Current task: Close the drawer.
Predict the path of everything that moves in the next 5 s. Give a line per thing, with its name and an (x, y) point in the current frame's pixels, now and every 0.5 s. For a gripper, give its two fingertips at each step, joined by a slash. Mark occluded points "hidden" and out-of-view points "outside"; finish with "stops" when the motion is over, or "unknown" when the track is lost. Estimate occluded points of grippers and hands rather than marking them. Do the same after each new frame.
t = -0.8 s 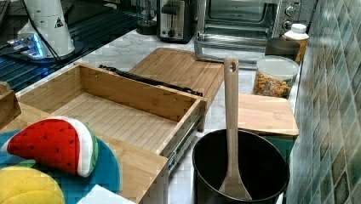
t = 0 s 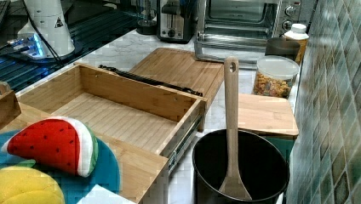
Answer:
wooden drawer with black handle: (117, 112) (117, 112) (117, 112) (117, 112) (116, 113) (106, 121) (91, 133) (76, 146) (61, 158) (50, 168) (50, 168)
black robot gripper: outside outside outside (174, 83)/(178, 84) (159, 84)/(162, 85) (145, 90)/(149, 91) (133, 100)/(138, 101) (120, 110)/(125, 111) (107, 120)/(111, 122) (96, 128)/(100, 130) (96, 128)/(101, 130)

